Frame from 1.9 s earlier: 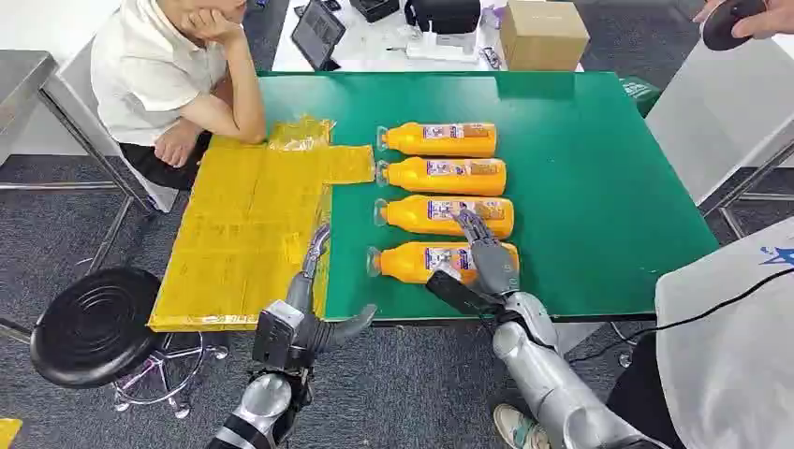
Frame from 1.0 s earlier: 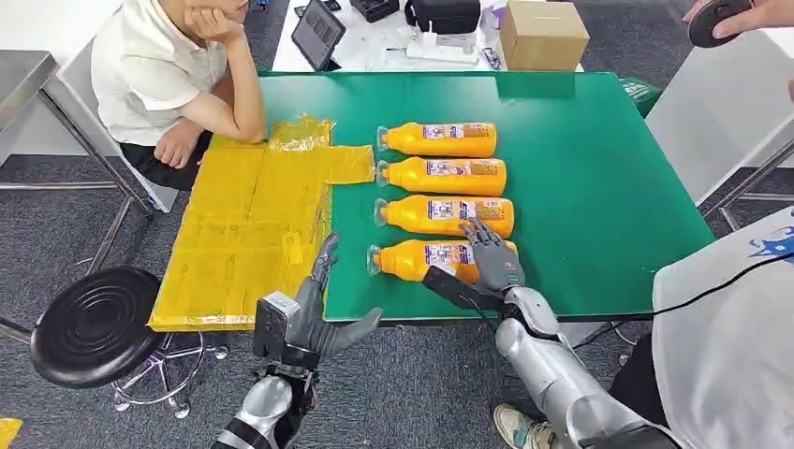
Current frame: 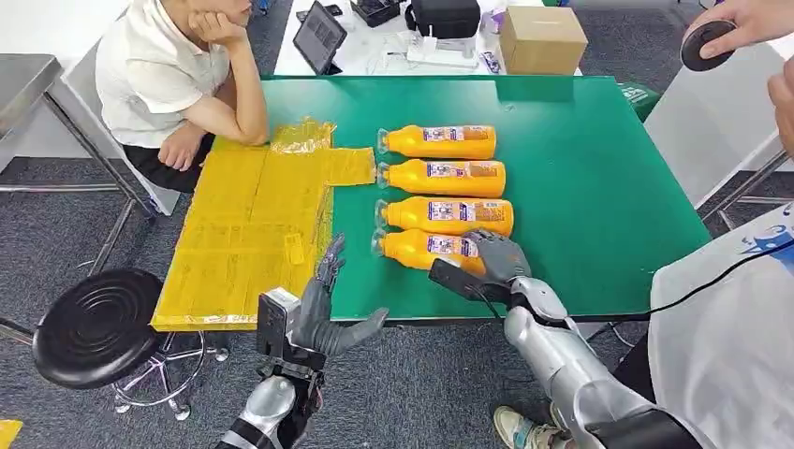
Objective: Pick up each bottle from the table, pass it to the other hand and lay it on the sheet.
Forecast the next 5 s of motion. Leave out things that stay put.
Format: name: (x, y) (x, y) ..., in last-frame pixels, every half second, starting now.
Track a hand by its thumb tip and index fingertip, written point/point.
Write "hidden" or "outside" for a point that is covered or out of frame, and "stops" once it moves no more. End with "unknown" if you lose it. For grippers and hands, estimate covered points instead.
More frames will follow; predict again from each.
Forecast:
orange juice bottle: (444, 253) (438, 253) (428, 252) (421, 249) (407, 252) (389, 257) (371, 259) (351, 261) (336, 262) (326, 259) (304, 253)
left robot hand: (386, 310)/(342, 236) (383, 308)/(341, 235) (364, 299)/(316, 234) (348, 305)/(309, 254) (351, 310)/(325, 269) (360, 302)/(338, 265) (363, 291)/(340, 256) (365, 282)/(339, 246) (360, 278)/(336, 239) (347, 275)/(330, 233) (314, 265)/(305, 221)
right robot hand: (454, 273)/(466, 234) (452, 276)/(461, 236) (446, 282)/(455, 238) (440, 283)/(450, 240) (426, 286)/(436, 243) (412, 290)/(421, 245) (398, 293)/(404, 247) (381, 297)/(385, 247) (370, 302)/(373, 238) (363, 308)/(366, 224) (360, 304)/(368, 231)
operator's left hand with red bracelet: (789, 64)/(773, 81) (787, 54)/(760, 80) (790, 72)/(757, 99) (790, 93)/(732, 119) (752, 98)/(686, 130) (762, 72)/(691, 101) (787, 50)/(709, 76) (791, 50)/(723, 65) (792, 44)/(748, 56) (792, 31)/(774, 50) (792, 56)/(728, 50)
operator's right hand: (702, 52)/(686, 30) (711, 30)/(686, 26) (728, 10)/(696, 17) (750, 2)/(716, 14) (769, 2)/(738, 15) (778, 2)/(749, 15) (781, 2)/(754, 15) outside outside outside outside

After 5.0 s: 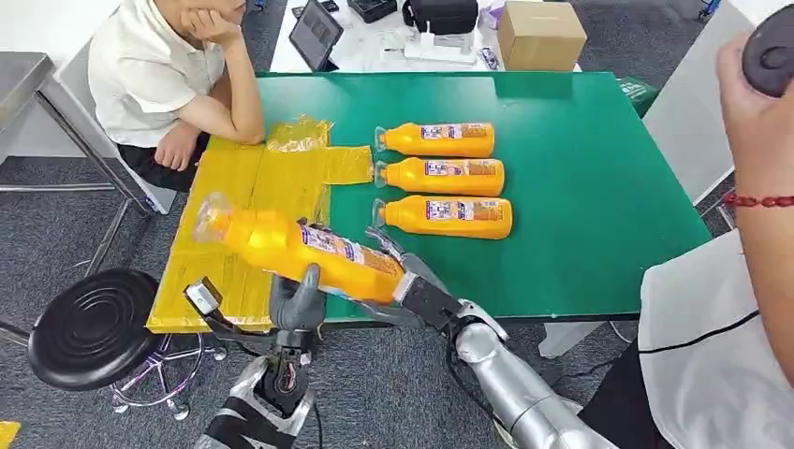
orange juice bottle: (304, 253) (252, 241) (252, 222) (269, 238) (277, 252) (278, 254) (278, 253) (278, 253) (278, 253) (276, 243) (274, 187)
orange juice bottle: (445, 216) (445, 216) (445, 216) (445, 216) (445, 216) (445, 216) (445, 216) (446, 220) (448, 240) (447, 258) (447, 258)
left robot hand: (314, 265)/(305, 221) (268, 241)/(261, 220) (275, 237)/(236, 200) (295, 248)/(269, 212) (301, 264)/(288, 228) (300, 273)/(291, 223) (299, 280)/(292, 213) (296, 270)/(275, 201) (310, 276)/(267, 208) (312, 293)/(239, 227) (274, 272)/(190, 222)
right robot hand: (360, 304)/(368, 231) (404, 308)/(387, 252) (422, 320)/(403, 259) (418, 325)/(397, 262) (417, 320)/(394, 258) (416, 318)/(394, 258) (416, 318)/(395, 260) (424, 323)/(406, 264) (439, 322)/(436, 262) (472, 303)/(491, 243) (465, 295)/(491, 231)
seated person's left-side hand: (196, 148)/(184, 170) (196, 148)/(184, 170) (196, 148)/(184, 170) (196, 148)/(184, 170) (197, 149)/(185, 171) (198, 149)/(185, 172) (198, 150)/(186, 172) (237, 164)/(225, 186) (397, 223)/(388, 246) (384, 219)/(375, 244) (336, 187)/(314, 207)
seated person's right-side hand: (193, 32)/(184, 14) (193, 32)/(184, 14) (193, 32)/(184, 14) (193, 32)/(184, 14) (193, 34)/(184, 16) (191, 36)/(180, 18) (187, 37)/(175, 20) (249, 41)/(254, 25) outside outside outside
operator's left hand with red bracelet: (792, 56)/(728, 50) (752, 22)/(658, 50) (692, 26)/(623, 35) (612, 67)/(573, 72) (580, 95)/(546, 108) (607, 72)/(570, 83) (645, 37)/(605, 43) (751, 4)/(708, 15) outside outside outside
operator's right hand: outside outside outside outside outside outside outside outside outside (754, 11)/(725, 3) (719, 28)/(684, 6)

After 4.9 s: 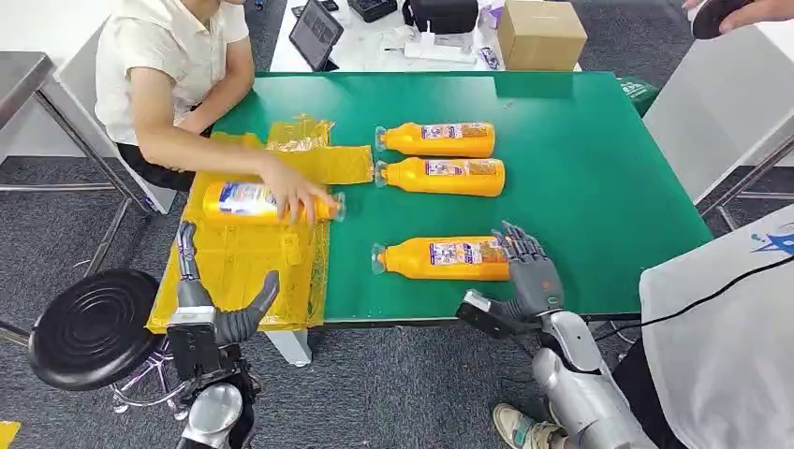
orange juice bottle: (270, 202) (290, 127) stops
orange juice bottle: (447, 258) (447, 258) (437, 252) (428, 246) (413, 244) (378, 255) (348, 264) (328, 271) (313, 276) (302, 269) (283, 259)
left robot hand: (274, 274)/(190, 223) (272, 263)/(189, 217) (282, 264)/(205, 218) (292, 265)/(222, 219) (306, 270)/(244, 223) (333, 291)/(283, 238) (348, 301)/(309, 247) (345, 295)/(317, 248) (344, 290)/(323, 247) (332, 285)/(302, 243) (311, 279)/(269, 240)
right robot hand: (469, 298)/(495, 232) (452, 285)/(476, 226) (448, 284)/(466, 228) (445, 282)/(455, 230) (436, 284)/(440, 234) (401, 301)/(405, 247) (373, 314)/(378, 257) (356, 322)/(362, 262) (342, 328)/(348, 266) (359, 331)/(351, 269) (390, 336)/(359, 277)
seated person's left-side hand: (335, 203)/(311, 223) (341, 123)/(325, 140) (289, 134)/(275, 152) (237, 146)/(225, 164) (195, 155)/(185, 173) stops
operator's left hand with red bracelet: outside outside outside outside (792, 97)/(772, 112) outside outside outside (792, 72)/(780, 92) (783, 86)/(747, 103) (769, 67)/(715, 83)
operator's right hand: (722, 27)/(686, 5) (708, 32)/(676, 9) (727, 22)/(694, 8) (745, 12)/(712, 8) (759, 4)/(727, 7) outside outside outside outside outside outside

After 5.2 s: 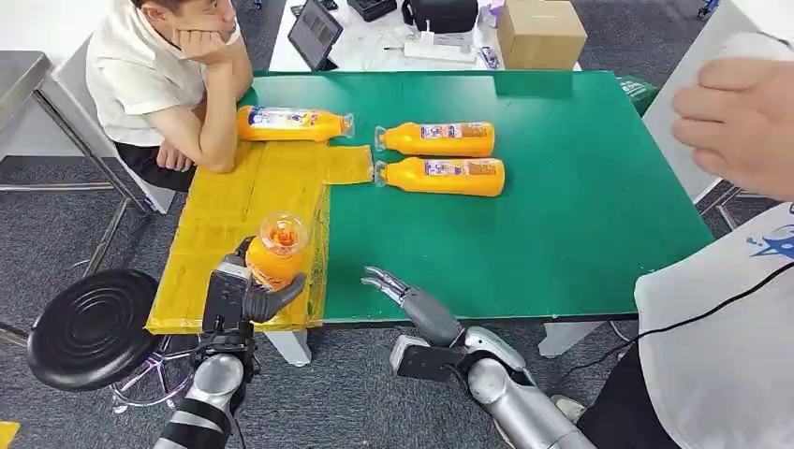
orange juice bottle: (275, 256) (266, 254) (274, 246) (275, 253) (281, 256) (283, 256) (283, 256) (283, 256) (280, 255) (276, 227) (278, 160)
orange juice bottle: (442, 176) (442, 176) (442, 176) (442, 176) (442, 176) (443, 177) (446, 179) (448, 221) (446, 266) stops
left robot hand: (303, 277)/(256, 238) (290, 273)/(248, 229) (298, 258)/(284, 216) (298, 275)/(293, 218) (328, 274)/(307, 210) (304, 260)/(262, 214) (265, 243)/(202, 222) (237, 252)/(156, 214) (237, 261)/(154, 219) (256, 254)/(179, 210) (279, 252)/(210, 203)
right robot hand: (402, 339)/(362, 280) (412, 344)/(371, 280) (380, 332)/(349, 272) (369, 326)/(335, 267) (370, 331)/(336, 273) (410, 322)/(387, 255) (458, 309)/(449, 231) (503, 305)/(509, 229) (490, 289)/(507, 224) (460, 263)/(479, 208) (450, 272)/(462, 224)
seated person's left-side hand: (195, 153)/(186, 170) (195, 153)/(186, 170) (195, 153)/(186, 170) (197, 154)/(188, 171) (197, 154)/(189, 171) (270, 160)/(262, 177) (362, 167)/(354, 185) (396, 209)/(387, 227) (368, 247)/(356, 265) (333, 214)/(321, 231) (321, 129)/(312, 144)
operator's left hand with red bracelet: (763, 60)/(702, 74) (639, 69)/(595, 78) (605, 83)/(567, 93) (628, 85)/(591, 98) (699, 43)/(634, 62) outside outside outside outside outside outside
operator's right hand: outside outside outside outside outside outside outside outside outside (756, 26)/(712, 9) (768, 37)/(729, 18)

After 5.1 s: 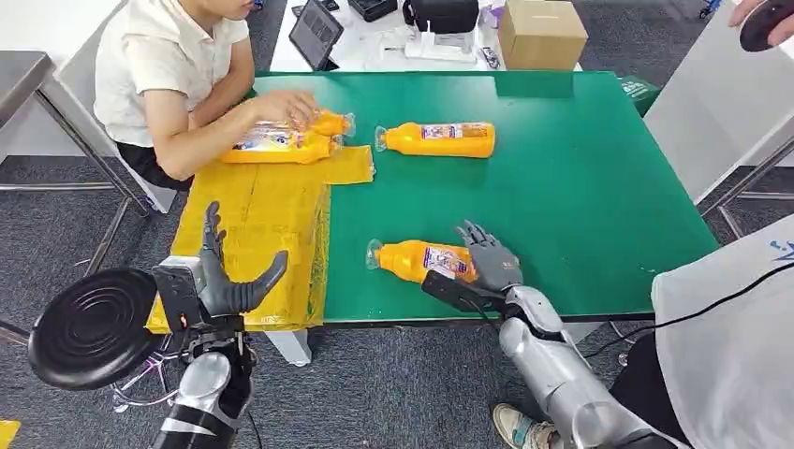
orange juice bottle: (444, 264) (444, 263) (444, 262) (444, 261) (447, 258) (445, 260) (439, 262) (441, 262) (416, 258) (373, 251) (333, 253)
left robot hand: (284, 252)/(216, 202) (288, 255)/(220, 206) (289, 261)/(227, 212) (289, 268)/(234, 219) (280, 275)/(231, 229) (277, 270)/(228, 228) (279, 265)/(231, 226) (280, 267)/(232, 224) (290, 278)/(247, 229) (305, 294)/(267, 238) (318, 301)/(284, 242)
right robot hand: (448, 274)/(459, 227) (440, 276)/(453, 230) (443, 277)/(456, 230) (453, 278)/(466, 230) (474, 280)/(490, 229) (475, 285)/(485, 239) (479, 293)/(480, 246) (481, 295)/(481, 246) (456, 298)/(458, 245) (411, 302)/(420, 242) (373, 308)/(384, 244)
seated person's left-side hand: (319, 112)/(310, 127) (213, 143)/(205, 156) (172, 155)/(164, 168) (173, 156)/(166, 169) outside outside outside outside outside outside outside
operator's right hand: (770, 40)/(732, 20) (774, 34)/(737, 12) outside outside outside (774, 30)/(752, 7) (773, 17)/(752, 2) outside outside outside (792, 42)/(768, 79)

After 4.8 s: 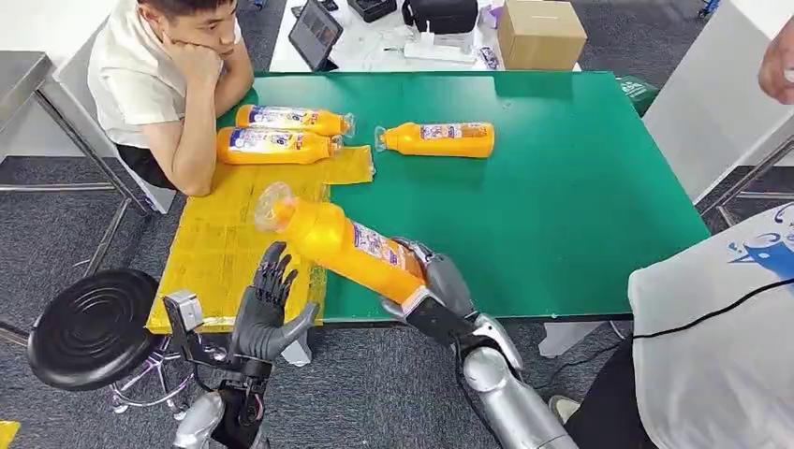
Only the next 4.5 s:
orange juice bottle: (347, 247) (311, 262) (297, 266) (293, 264) (299, 259) (295, 255) (287, 252) (280, 248) (294, 239) (299, 239)
left robot hand: (314, 304)/(279, 243) (324, 298)/(292, 239) (319, 299)/(300, 229) (314, 287)/(301, 231) (320, 281)/(307, 230) (314, 275)/(302, 227) (305, 269)/(292, 225) (295, 263)/(283, 222) (307, 257)/(296, 215) (314, 262)/(304, 213)
right robot hand: (385, 304)/(397, 241) (356, 315)/(363, 249) (338, 318)/(348, 253) (333, 316)/(343, 252) (330, 317)/(336, 248) (363, 314)/(368, 246) (405, 310)/(408, 245) (448, 306)/(449, 244) (427, 302)/(421, 237) (416, 298)/(407, 234)
operator's left hand with red bracelet: outside outside outside outside outside outside outside (628, 69)/(587, 84) (596, 106)/(560, 123) (600, 112)/(566, 128)
operator's right hand: (792, 37)/(767, 74) (792, 50)/(770, 87) (792, 65)/(780, 97) outside (792, 57)/(785, 79) (792, 60)/(786, 81) (792, 64)/(786, 83) (792, 68)/(787, 84) (791, 53)/(779, 86) (776, 49)/(764, 90)

